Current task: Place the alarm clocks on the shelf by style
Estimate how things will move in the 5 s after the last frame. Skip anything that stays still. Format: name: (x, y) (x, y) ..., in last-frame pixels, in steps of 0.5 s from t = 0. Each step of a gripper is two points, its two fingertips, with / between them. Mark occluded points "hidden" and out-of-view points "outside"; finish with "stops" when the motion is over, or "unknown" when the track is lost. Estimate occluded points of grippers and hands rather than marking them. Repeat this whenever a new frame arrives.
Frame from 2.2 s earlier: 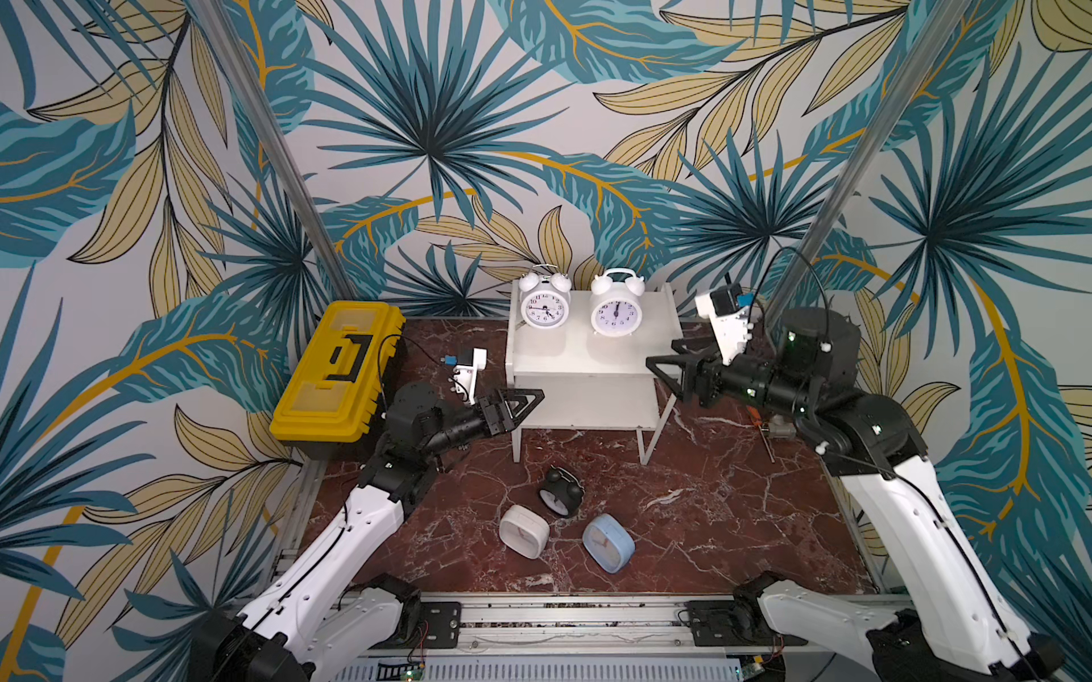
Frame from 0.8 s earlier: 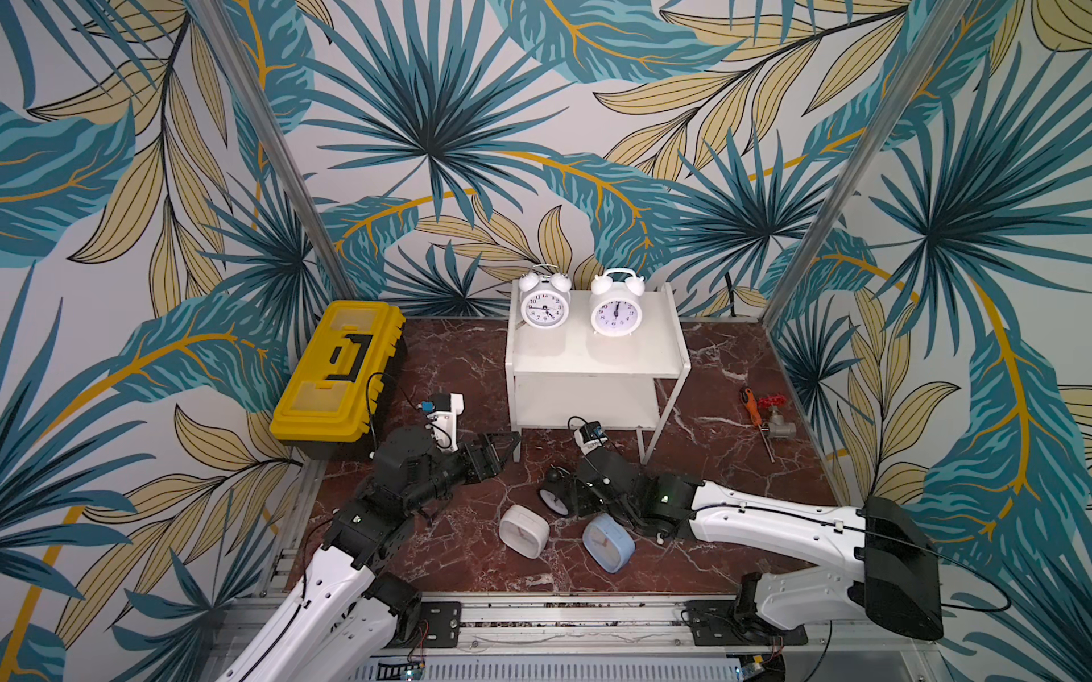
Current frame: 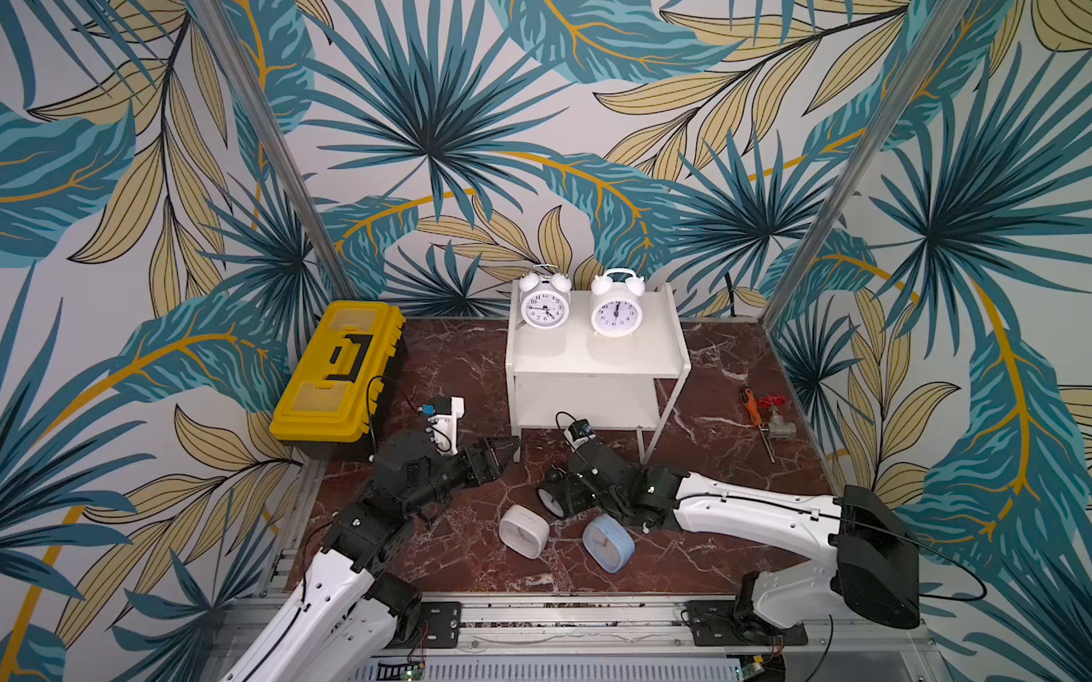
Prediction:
black twin-bell alarm clock: (560, 491) (564, 491) (578, 491) (575, 482) (556, 464) (553, 459) (544, 446) (539, 434) (537, 430) (554, 436) (559, 444)
robot's left gripper: (494, 446)/(518, 440) (494, 449)/(518, 443) (487, 448)/(513, 442) (518, 438)/(532, 442) (542, 446)/(546, 460) (540, 447)/(540, 456) (532, 436)/(533, 443) (523, 426)/(521, 432) (522, 424)/(521, 431) (531, 430)/(535, 451) (542, 445)/(541, 463)
robot's right gripper: (564, 480)/(571, 477) (567, 479)/(569, 478) (596, 477)/(598, 476) (612, 475)/(614, 474) (589, 455)/(590, 453) (585, 439)/(585, 438) (582, 438)/(590, 426) (548, 452)/(554, 441) (543, 447)/(546, 440) (567, 446)/(573, 436) (568, 466)/(571, 454)

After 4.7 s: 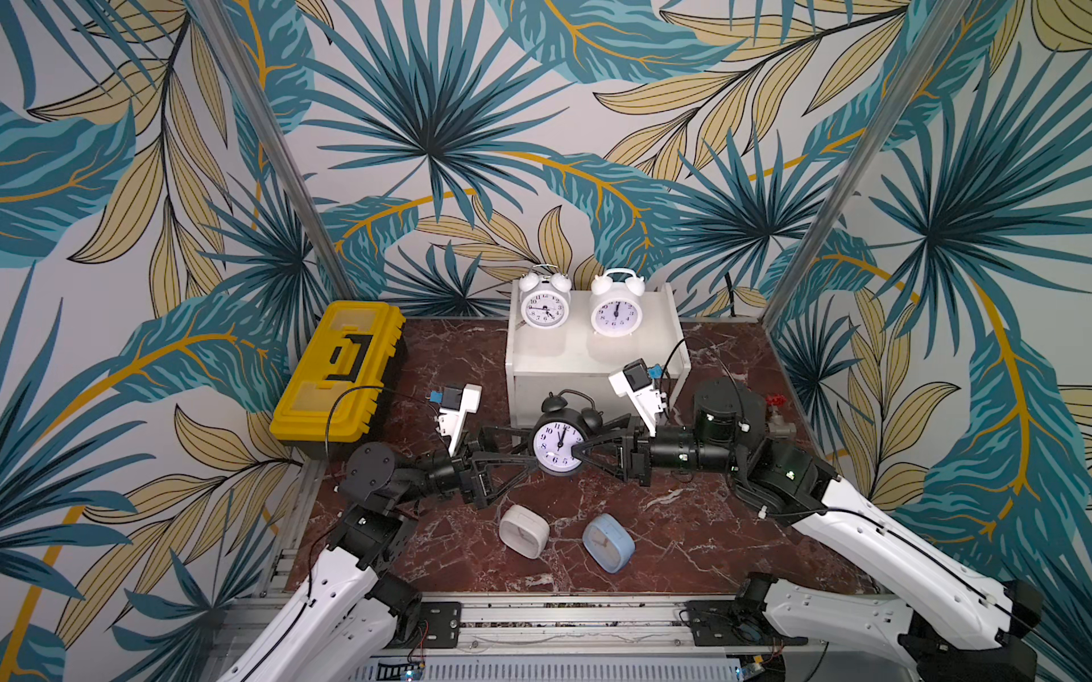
black twin-bell alarm clock: (561, 438) (558, 446) (554, 441) (555, 429) (553, 424) (549, 423) (545, 415) (544, 414) (545, 419) (558, 383) (552, 351)
robot's left gripper: (536, 436)/(537, 461) (542, 447)/(541, 459) (538, 436)/(536, 445) (536, 427)/(534, 437) (537, 428)/(532, 443) (538, 435)/(536, 443) (533, 426)/(531, 434) (533, 426)/(530, 435) (532, 426)/(530, 435) (518, 419)/(520, 436) (501, 426)/(510, 433)
robot's right gripper: (572, 450)/(578, 439) (570, 463)/(573, 452) (569, 448)/(575, 433) (562, 448)/(565, 439) (561, 436)/(565, 428) (559, 438)/(562, 430) (569, 428)/(574, 415) (562, 419)/(569, 408) (561, 424)/(567, 414) (576, 403)/(584, 388) (564, 353)/(574, 338)

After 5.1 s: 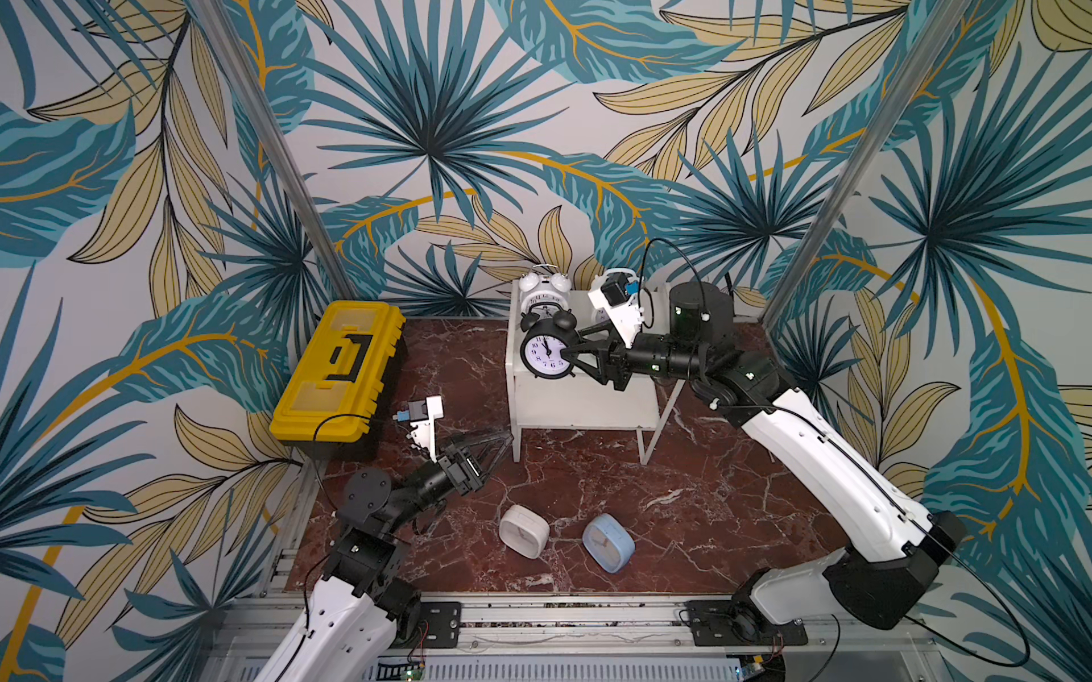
robot's left gripper: (501, 428)/(511, 434) (502, 431)/(513, 436) (506, 430)/(517, 434) (508, 424)/(519, 428) (508, 423)/(518, 427) (509, 424)/(519, 429) (509, 424)/(519, 429) (504, 427)/(519, 429) (482, 437)/(505, 428) (483, 447)/(504, 435) (484, 448)/(504, 437)
robot's right gripper: (562, 352)/(572, 338) (555, 336)/(564, 323) (556, 332)/(565, 319) (554, 340)/(565, 324) (561, 342)/(574, 325) (565, 338)/(579, 322) (567, 344)/(581, 329) (589, 379)/(607, 361) (558, 518)/(579, 501) (518, 537)/(541, 518) (517, 537)/(541, 517)

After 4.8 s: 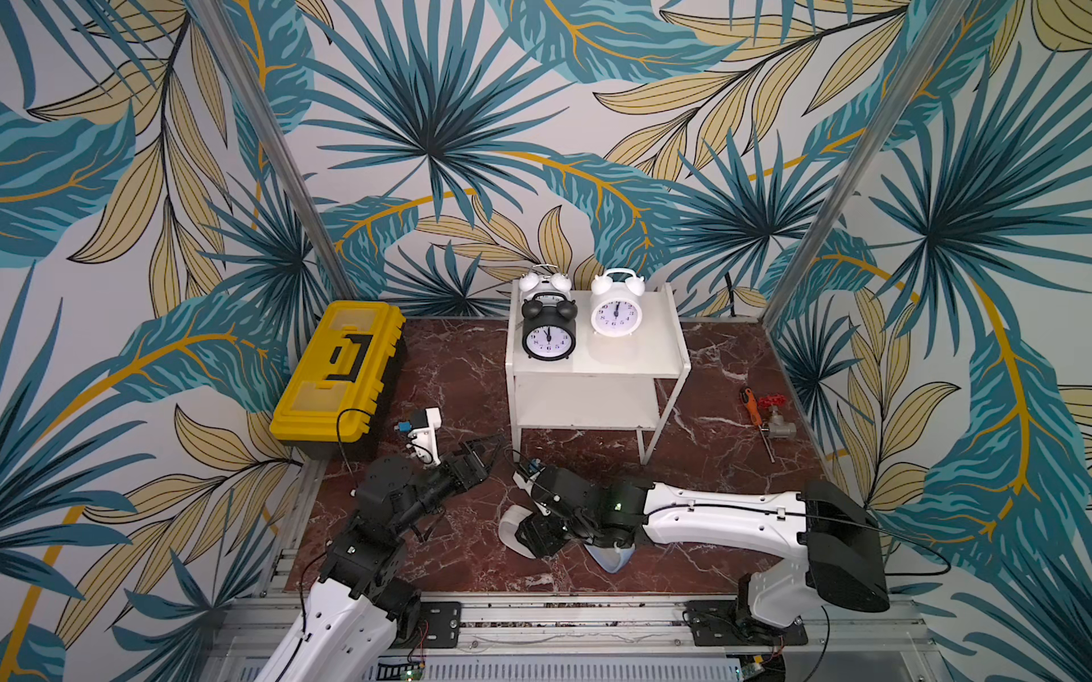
white square alarm clock: (524, 532) (522, 532) (521, 532) (520, 532) (520, 533) (525, 533) (541, 508) (568, 471) (560, 471) (556, 459) (543, 445)
robot's left gripper: (483, 448)/(504, 436) (484, 449)/(505, 438) (484, 450)/(505, 439) (484, 450)/(504, 439) (484, 450)/(504, 439) (484, 450)/(504, 439) (486, 450)/(507, 439) (526, 459)/(535, 457) (547, 461)/(548, 464) (542, 446)/(541, 448) (523, 437)/(524, 435)
robot's right gripper: (517, 538)/(541, 519) (517, 534)/(540, 515) (518, 533)/(541, 513) (514, 536)/(537, 513) (517, 535)/(535, 517) (520, 533)/(532, 520) (536, 515)/(549, 504) (581, 475)/(588, 469) (576, 472)/(579, 467) (573, 457)/(578, 451) (571, 464)/(580, 457)

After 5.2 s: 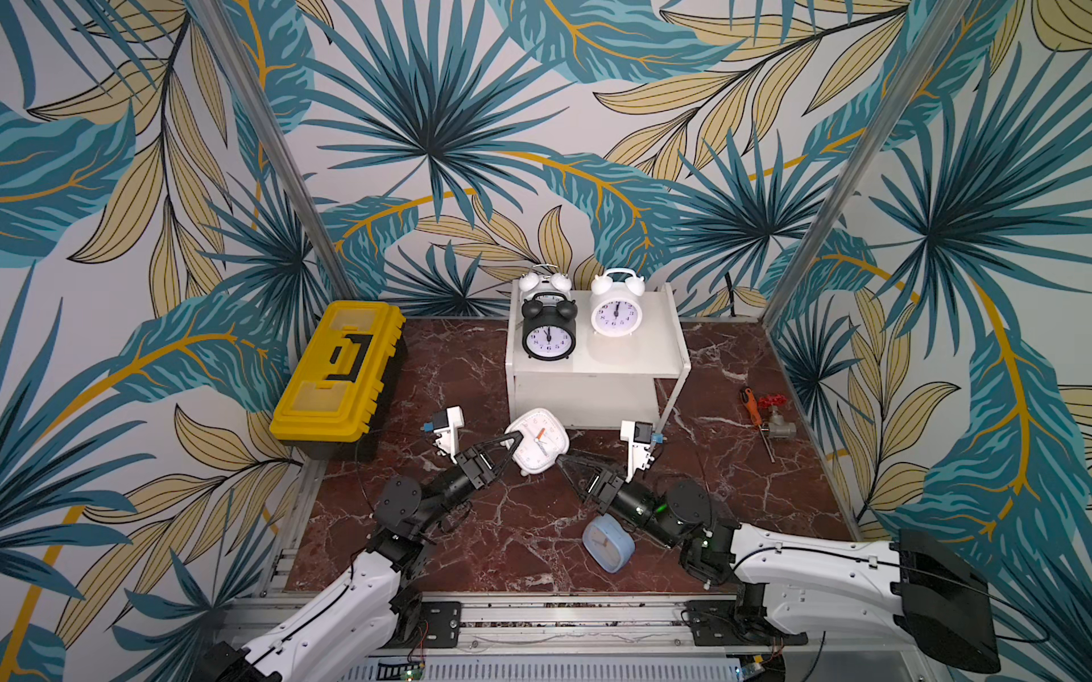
robot's left gripper: (520, 438)/(520, 435) (517, 436)/(516, 435) (511, 444)/(515, 439) (516, 449)/(529, 449) (532, 449)/(535, 452) (529, 441)/(531, 443) (520, 433)/(521, 434) (518, 431)/(518, 432) (520, 434)/(521, 437) (532, 448)/(533, 452) (533, 447)/(534, 451)
robot's right gripper: (558, 458)/(569, 453) (540, 451)/(545, 450) (532, 453)/(540, 451) (554, 459)/(561, 455) (558, 458)/(563, 455) (559, 450)/(562, 448) (560, 441)/(568, 439) (548, 438)/(552, 437) (542, 446)/(545, 444) (553, 438)/(557, 435) (562, 439)/(569, 433)

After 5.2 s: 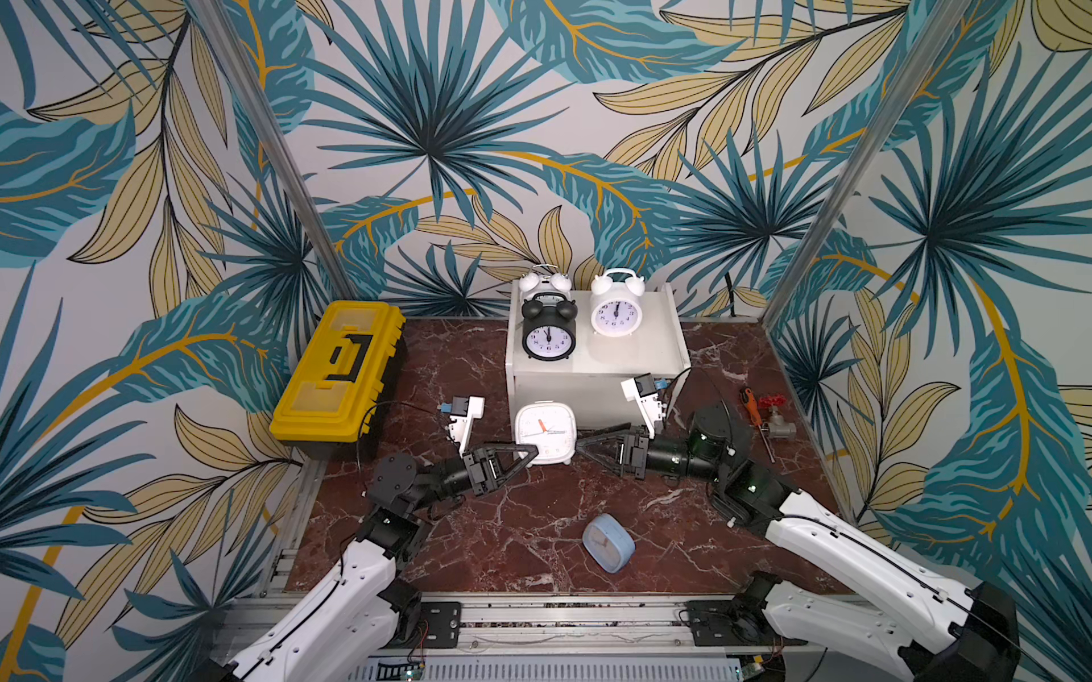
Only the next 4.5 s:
white square alarm clock: (544, 433) (549, 434) (553, 435) (551, 435) (548, 429) (544, 436) (563, 420) (556, 405) (552, 398) (551, 394)
robot's left gripper: (534, 446)/(535, 450) (539, 446)/(540, 452) (540, 447)/(541, 453) (540, 447)/(540, 453) (538, 440)/(537, 446) (536, 436)/(538, 448) (507, 433)/(524, 440) (455, 446)/(485, 437) stops
robot's right gripper: (576, 445)/(583, 438) (577, 445)/(583, 436) (571, 447)/(575, 440) (571, 447)/(574, 441) (566, 441)/(569, 434) (560, 450)/(563, 444) (580, 435)/(588, 428) (561, 424)/(576, 416) (547, 411)/(563, 403) (544, 405)/(560, 397)

